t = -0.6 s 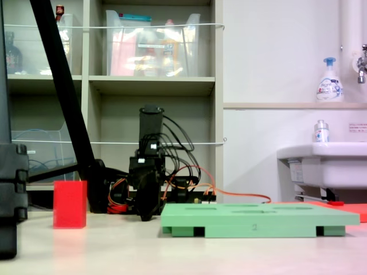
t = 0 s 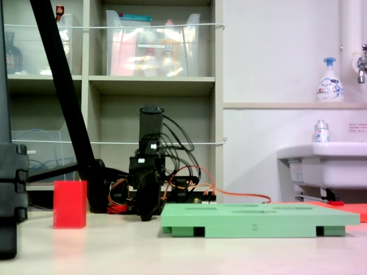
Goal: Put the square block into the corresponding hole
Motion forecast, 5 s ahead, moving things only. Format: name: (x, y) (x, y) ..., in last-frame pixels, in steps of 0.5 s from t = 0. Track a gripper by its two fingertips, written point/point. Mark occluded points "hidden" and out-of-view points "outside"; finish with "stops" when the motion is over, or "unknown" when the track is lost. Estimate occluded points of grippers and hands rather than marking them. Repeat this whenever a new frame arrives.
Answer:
red square block: (70, 205) (70, 205) (70, 205) (70, 205) (70, 205) (70, 205) (70, 205) (70, 205) (72, 204) (75, 202) (93, 171)
black robot gripper: (143, 219)/(148, 219) (132, 211)/(143, 219) (120, 203)/(138, 219) (109, 186)/(136, 201) (86, 154)/(129, 171) (51, 144)/(109, 177) (33, 167)/(99, 198) (31, 189)/(95, 210) (39, 202)/(91, 211) (53, 202)/(94, 205) (77, 170)/(113, 173)

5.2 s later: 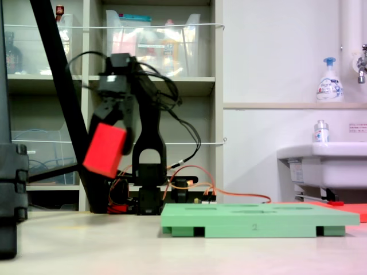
red square block: (105, 150) (180, 155) (195, 172) (204, 186) (204, 193) (204, 198) (200, 205) stops
black robot gripper: (89, 148)/(125, 154) (164, 155)/(197, 158) (177, 172)/(211, 175) (185, 185)/(220, 188) (186, 192)/(221, 194) (186, 196)/(221, 198) (174, 200)/(216, 207) (157, 85)/(209, 109) (150, 137)/(184, 152) (144, 188)/(160, 194) (140, 219)/(145, 220)

